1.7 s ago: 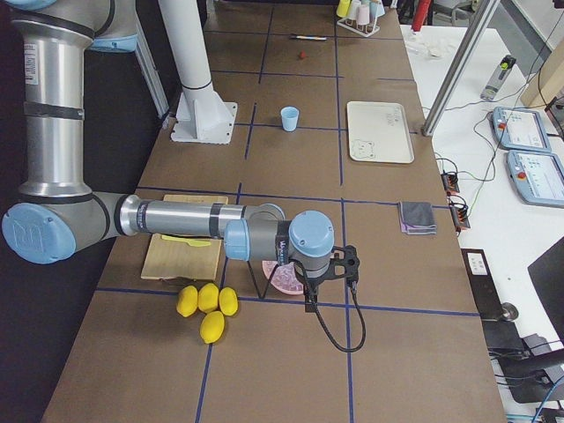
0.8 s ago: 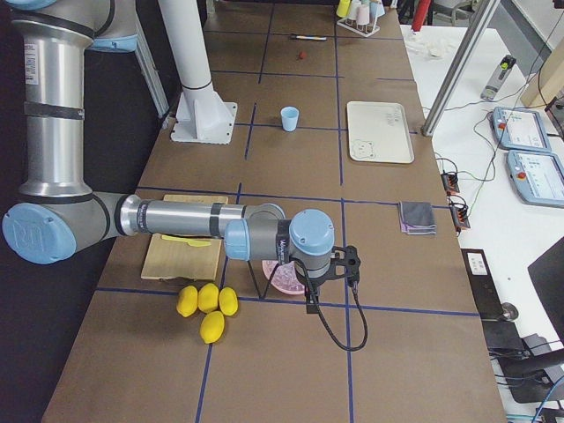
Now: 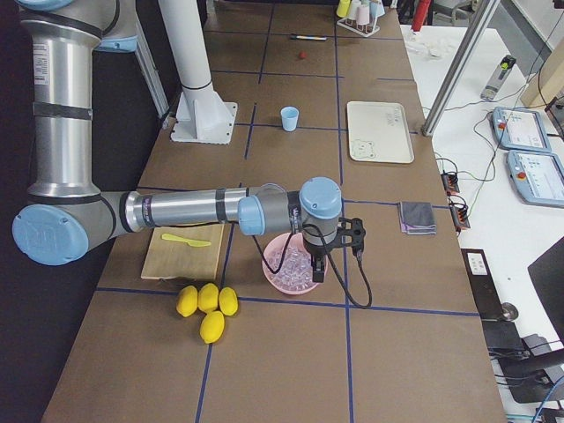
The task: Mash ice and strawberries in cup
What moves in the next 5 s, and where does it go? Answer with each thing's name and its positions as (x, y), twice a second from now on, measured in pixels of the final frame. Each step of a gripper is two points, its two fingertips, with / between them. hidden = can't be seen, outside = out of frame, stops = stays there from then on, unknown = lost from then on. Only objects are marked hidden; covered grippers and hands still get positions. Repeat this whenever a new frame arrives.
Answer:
robot's right gripper: (318, 246)/(318, 275) (315, 237)/(317, 263) (312, 236)/(313, 259) (310, 240)/(312, 260) (308, 246)/(309, 264) (306, 249)/(308, 266) (306, 251)/(307, 268) stops

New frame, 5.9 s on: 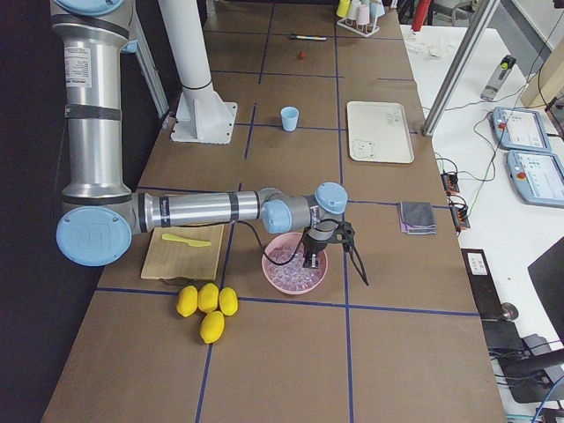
clear ice cube: (311, 267) (311, 265) (324, 244) (333, 216) (323, 169) (312, 123) (304, 117) (295, 113) (290, 110) hidden hidden
robot's right gripper: (305, 259)/(306, 266) (306, 258)/(306, 265) (313, 247)/(314, 254) (336, 208)/(337, 215) (336, 155)/(337, 160) (314, 118)/(314, 122) (293, 108)/(293, 112) (290, 107)/(290, 111) (291, 105)/(291, 109) (291, 103)/(291, 108) (292, 101)/(291, 110)

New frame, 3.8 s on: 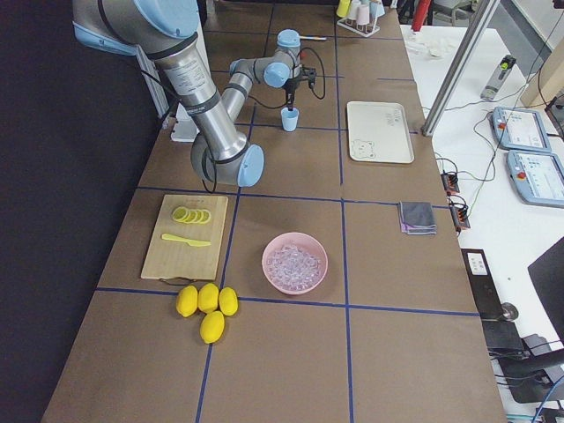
robot's right gripper: (291, 106)/(290, 110) (291, 104)/(291, 108) (292, 101)/(291, 110) (294, 96)/(293, 110) (303, 96)/(301, 113) (314, 118)/(312, 136) (313, 164)/(318, 184) (302, 205)/(311, 227) (301, 232)/(310, 255) (300, 236)/(309, 257) (294, 238)/(303, 256)

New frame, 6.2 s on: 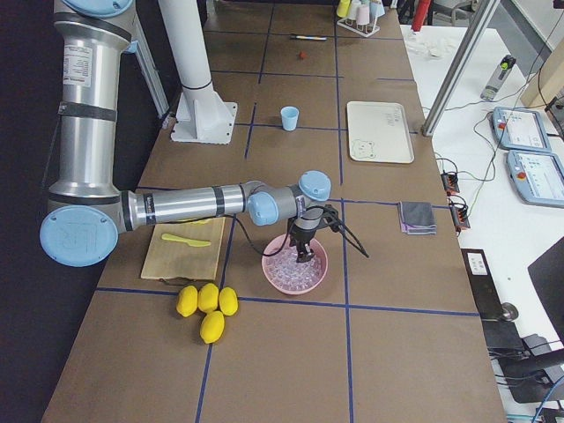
clear ice cube: (300, 260) (300, 260) (300, 260) (300, 260) (300, 260) (300, 260) (300, 260) (300, 260) (301, 241) (302, 203) (302, 158)
robot's right gripper: (292, 246)/(299, 261) (292, 247)/(299, 262) (292, 248)/(298, 261) (291, 249)/(297, 262) (291, 249)/(297, 263) (291, 250)/(296, 263) (291, 252)/(296, 261) (292, 253)/(295, 260) (293, 241)/(295, 246) (303, 198)/(306, 203) (312, 140)/(313, 145)

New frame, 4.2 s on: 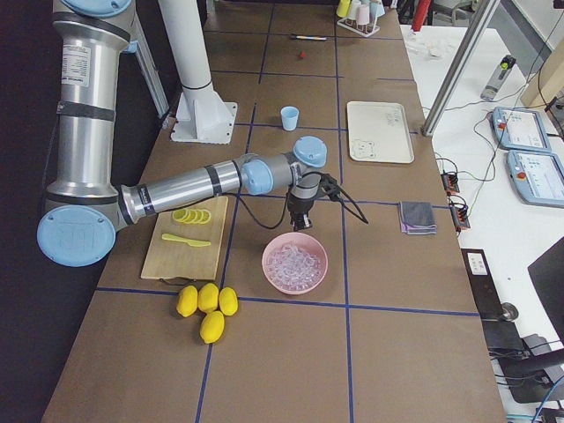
clear ice cube: (301, 229) (302, 184) (302, 139) (301, 102) (293, 99) (291, 103) (290, 107) (288, 110) hidden hidden hidden
robot's right gripper: (294, 225)/(297, 230) (311, 175)/(313, 180) (309, 120)/(310, 124) (300, 95)/(300, 98) (294, 97)/(293, 100) (291, 104)/(290, 107) (289, 107)/(289, 110) (289, 107)/(288, 110) (290, 105)/(288, 112) (290, 98)/(287, 111) (290, 94)/(287, 108)

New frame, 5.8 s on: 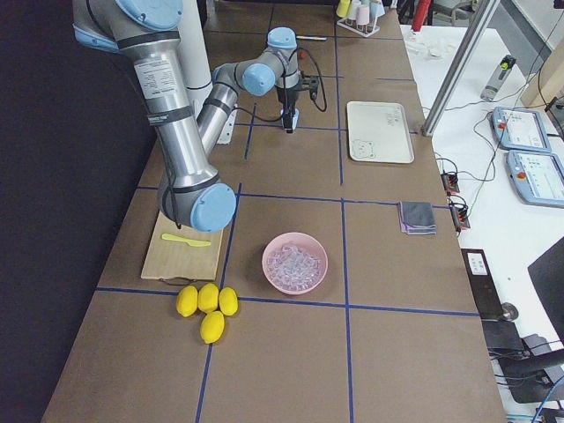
robot's right gripper: (293, 118)/(290, 135) (290, 165)/(288, 185) (286, 218)/(283, 242) (289, 239)/(284, 264) (290, 250)/(286, 272) (288, 256)/(285, 278) (288, 259)/(285, 277) (289, 259)/(287, 276) stops

